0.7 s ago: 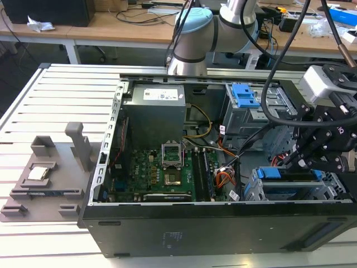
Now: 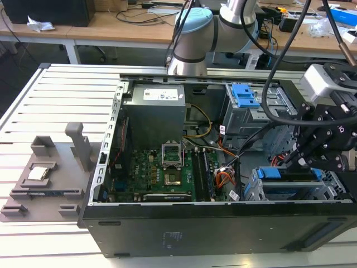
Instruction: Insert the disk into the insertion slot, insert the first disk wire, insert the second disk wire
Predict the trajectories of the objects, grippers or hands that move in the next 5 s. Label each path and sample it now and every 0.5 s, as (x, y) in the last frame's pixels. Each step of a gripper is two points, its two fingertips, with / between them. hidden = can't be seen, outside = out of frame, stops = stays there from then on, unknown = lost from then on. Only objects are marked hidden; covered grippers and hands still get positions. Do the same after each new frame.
gripper: (292, 163)/(293, 165) (292, 165)/(293, 167) (291, 167)/(292, 170) (290, 167)/(292, 170) (295, 159)/(298, 165) (300, 150)/(303, 157) (301, 148)/(304, 154) (302, 150)/(303, 151) (303, 150)/(303, 150) (305, 146)/(305, 147) (306, 145)/(306, 145)

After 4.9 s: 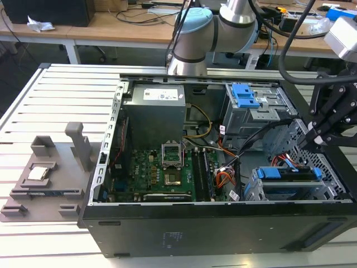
gripper: (306, 145)/(306, 145) (307, 144)/(307, 145) (308, 143)/(308, 143) (310, 140)/(310, 141) (310, 140)/(310, 140) (311, 139)/(311, 139) (311, 138)/(311, 138) (312, 137)/(312, 137) (314, 135)/(314, 135) stops

